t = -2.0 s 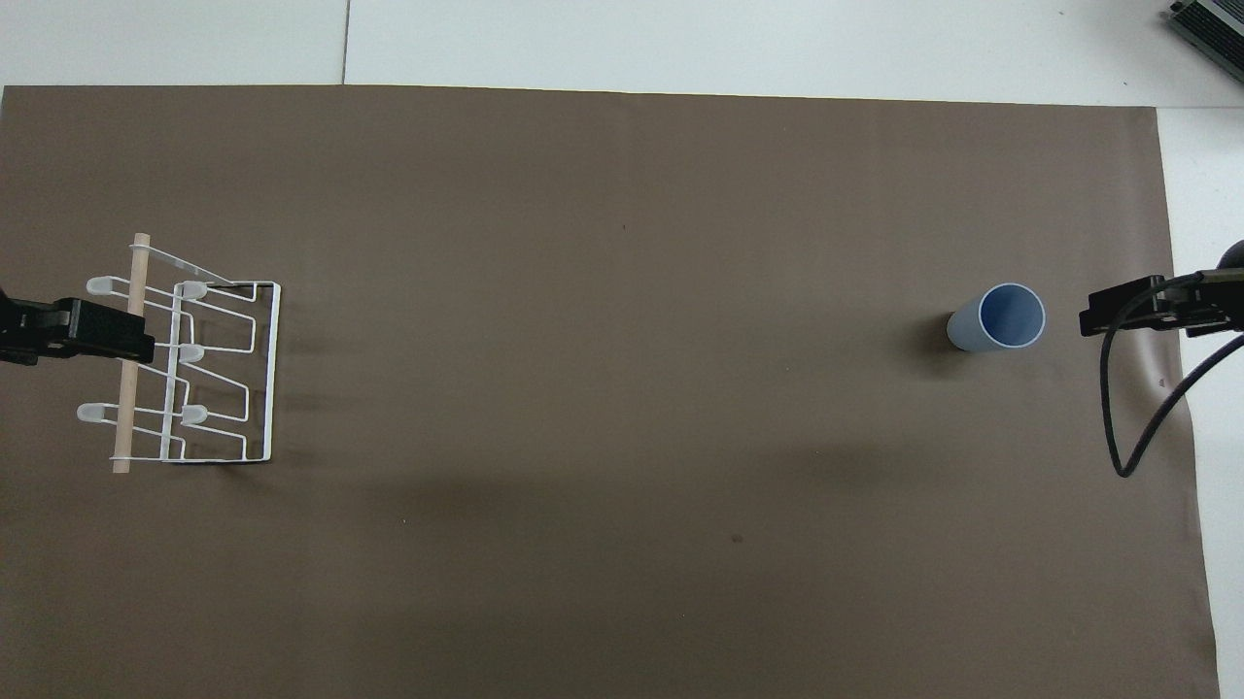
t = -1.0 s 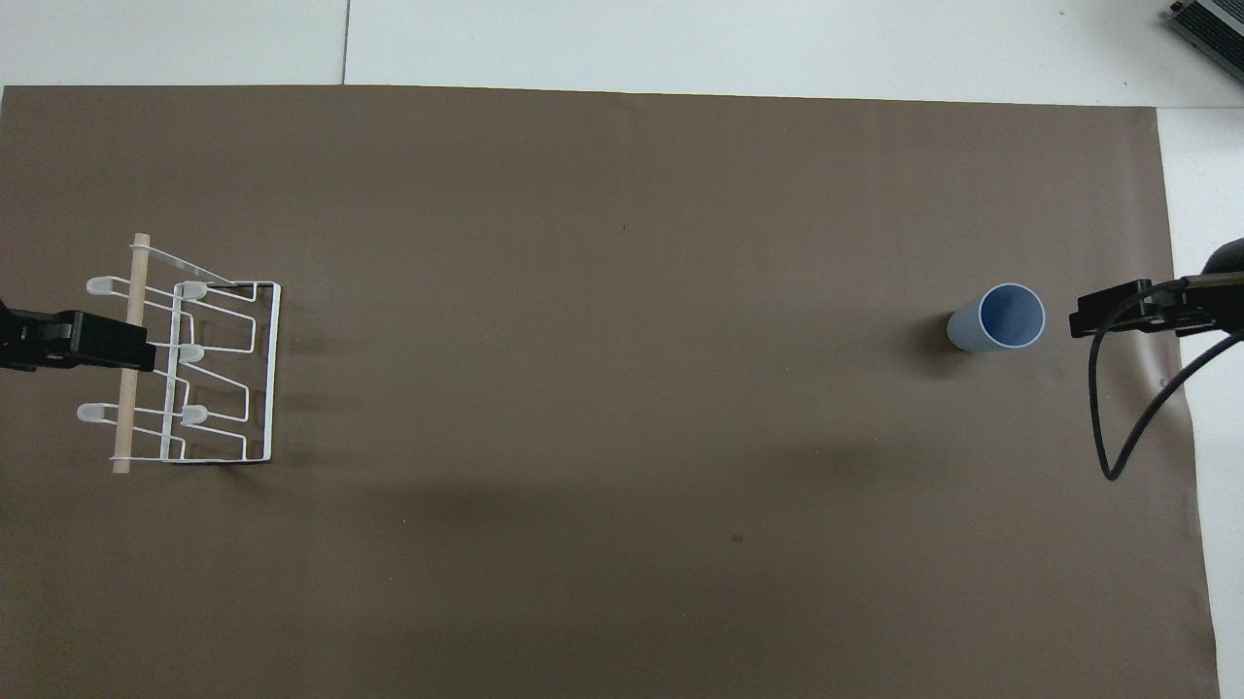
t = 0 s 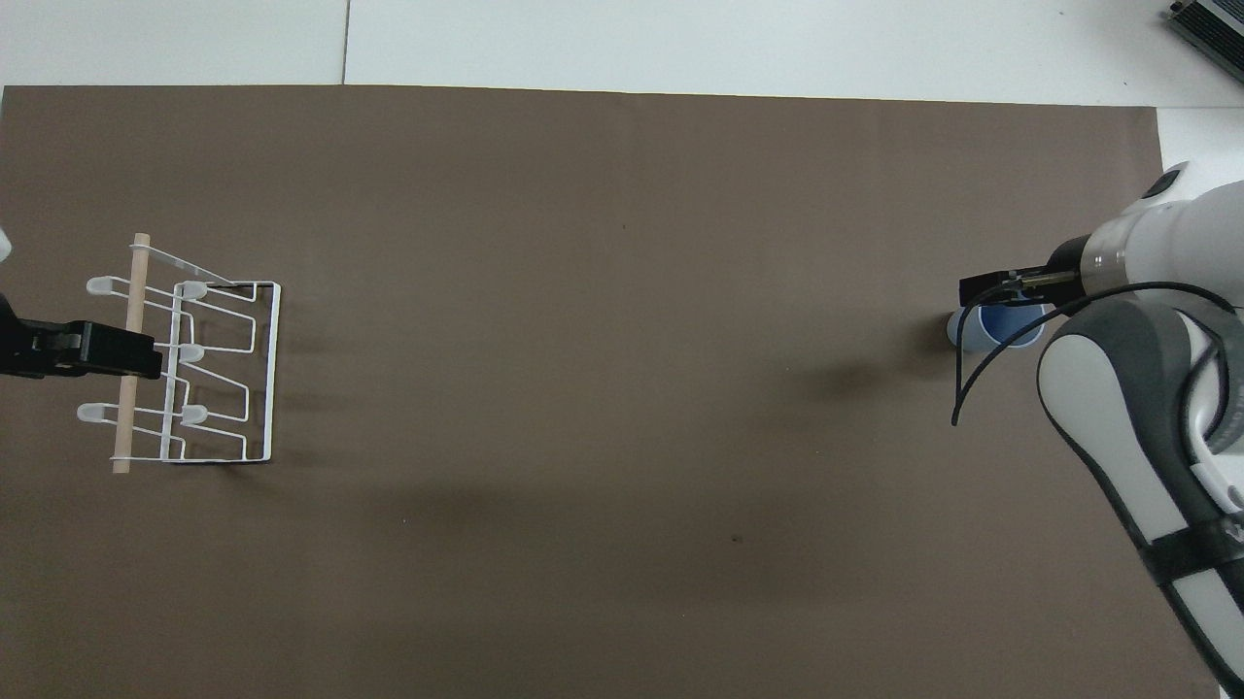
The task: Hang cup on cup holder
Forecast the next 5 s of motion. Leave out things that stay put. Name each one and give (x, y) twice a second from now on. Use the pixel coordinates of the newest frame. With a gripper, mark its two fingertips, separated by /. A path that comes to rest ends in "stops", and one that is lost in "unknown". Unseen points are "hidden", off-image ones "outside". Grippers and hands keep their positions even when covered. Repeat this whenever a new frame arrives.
light blue cup: (997, 318) (997, 318) (995, 317) (987, 310) (989, 303) (998, 296) (940, 262) (842, 250) (728, 259) (541, 313) (481, 336)
robot's left gripper: (147, 364)/(37, 364) (147, 367)/(37, 367) (147, 366)/(37, 367) (148, 367)/(37, 367) (148, 367)/(38, 368) (149, 369)/(39, 369) (149, 376)/(40, 377) (157, 405)/(56, 443) (206, 353)/(163, 450) (249, 310)/(254, 425) (282, 298)/(299, 417)
robot's right gripper: (1036, 291)/(958, 296) (1000, 300)/(929, 304) (978, 310)/(914, 313) (949, 312)/(937, 313) (952, 312)/(946, 312) (974, 298)/(968, 299) (904, 267)/(897, 268) (751, 264)/(745, 264) (665, 272)/(659, 271) (502, 324)/(494, 324) (432, 339)/(423, 338)

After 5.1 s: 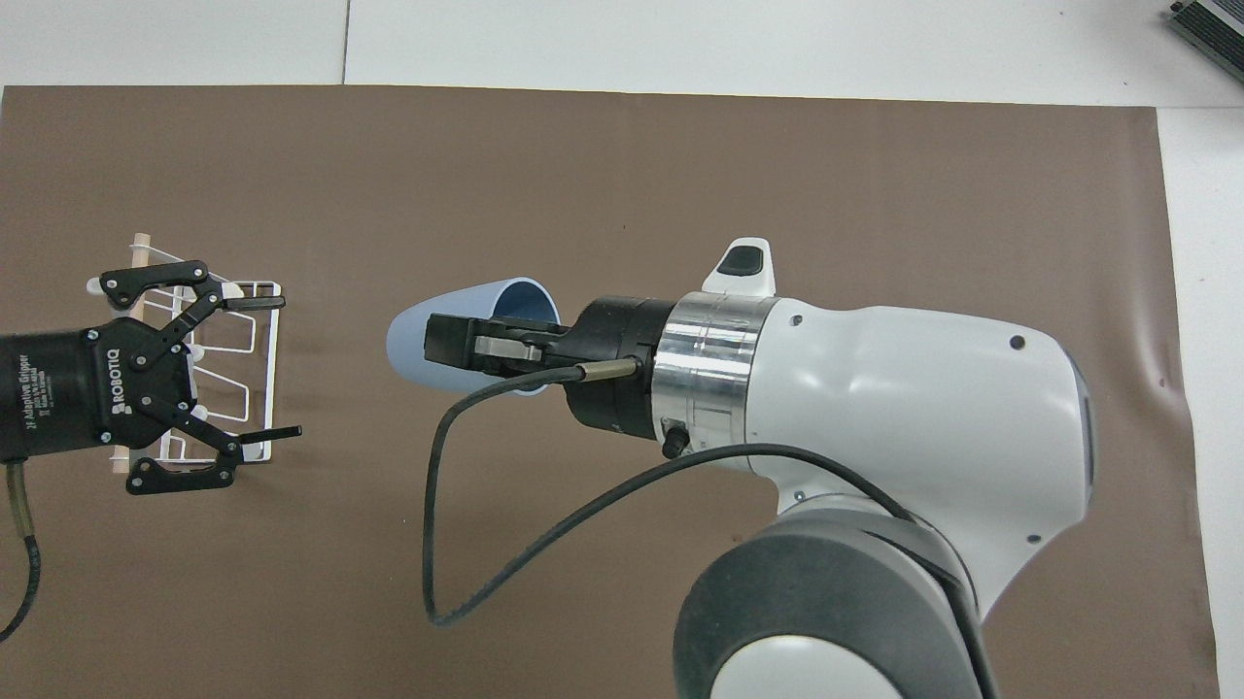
light blue cup: (476, 338) (449, 369) (451, 371) (453, 379) (453, 379) (455, 381) (455, 381) (433, 398) (400, 418) (349, 412) (233, 347)
robot's left gripper: (290, 298)/(307, 417) (347, 300)/(365, 419) (404, 314)/(419, 433) (408, 322)/(420, 438) (410, 332)/(422, 440) (417, 341)/(426, 425) (417, 342)/(426, 425) (409, 347)/(415, 429) (368, 368)/(365, 444) (277, 351)/(260, 422) (178, 277)/(152, 346)
robot's right gripper: (429, 342)/(421, 340) (408, 364)/(400, 361) (411, 369)/(403, 366) (412, 373)/(403, 371) (411, 374)/(403, 372) (413, 375)/(404, 373) (423, 379)/(394, 370) (465, 389)/(373, 361) (484, 376)/(387, 366) (574, 330)/(484, 370) (690, 344)/(619, 405)

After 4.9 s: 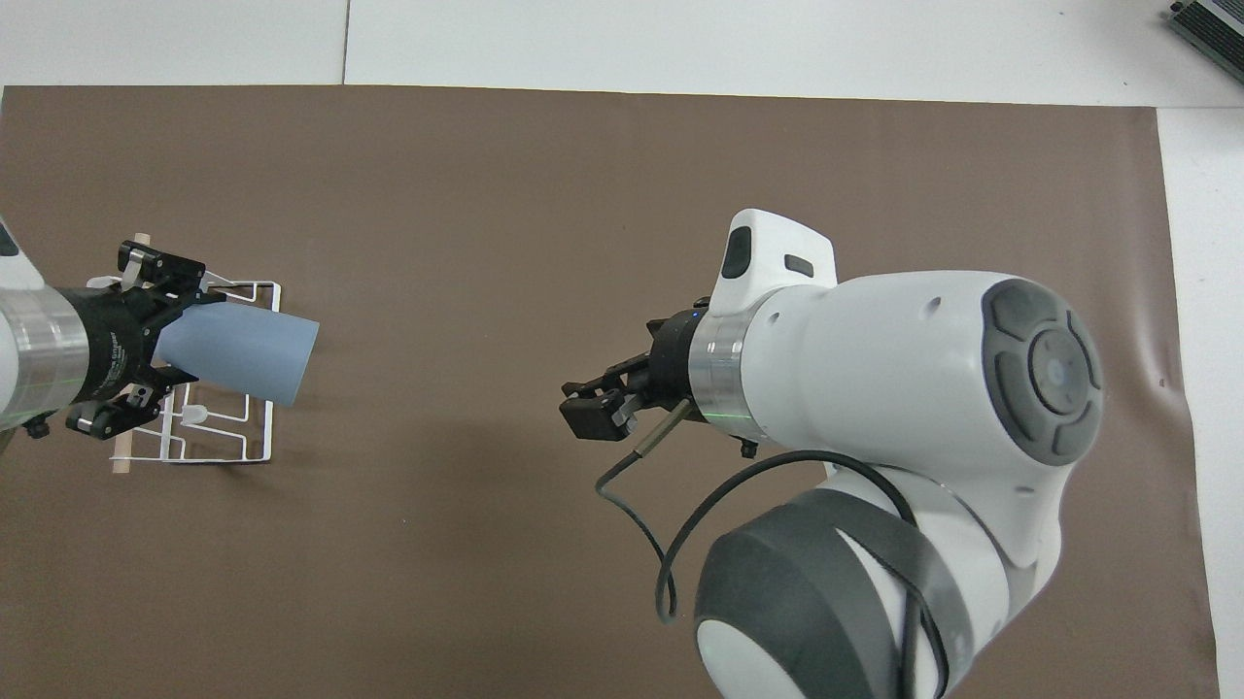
light blue cup: (239, 349) (196, 329) (140, 279) (152, 274) (169, 280) (178, 285) (194, 293) (234, 299) stops
robot's left gripper: (194, 285)/(170, 355) (110, 255)/(68, 319) (94, 208)/(48, 266) (118, 218)/(74, 273) (127, 225)/(84, 279) (132, 230)/(91, 284) (152, 240)/(112, 293) (167, 225)/(111, 297) (185, 192)/(128, 269) (240, 237)/(172, 303) (245, 331)/(144, 345)
robot's right gripper: (669, 339)/(595, 399) (789, 371)/(717, 425) (865, 378)/(774, 413) (1033, 353)/(924, 372) (1152, 372)/(1037, 374) (1120, 400)/(1013, 400) (1155, 405)/(1050, 405) (1153, 405)/(1048, 406) (1160, 402)/(1058, 402) stops

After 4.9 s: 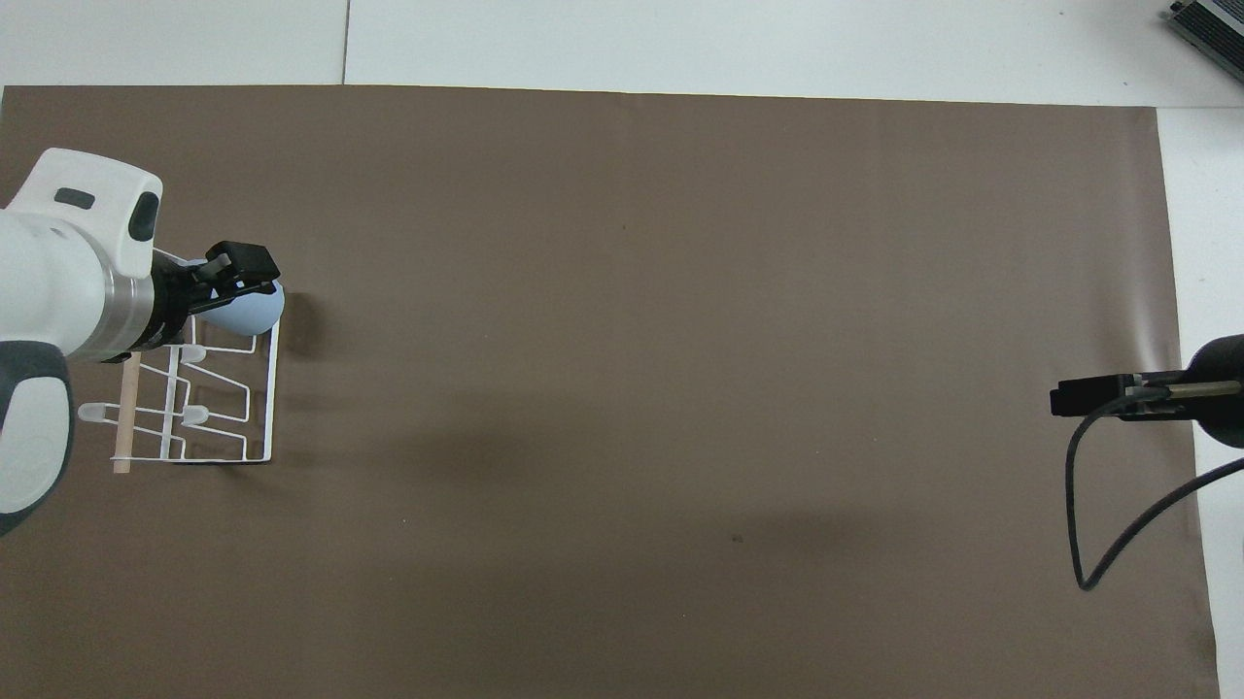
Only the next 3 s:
robot's left gripper: (253, 320)/(155, 341) (201, 360)/(95, 351) (148, 304)/(37, 313) (157, 314)/(47, 325) (149, 330)/(39, 335) stops

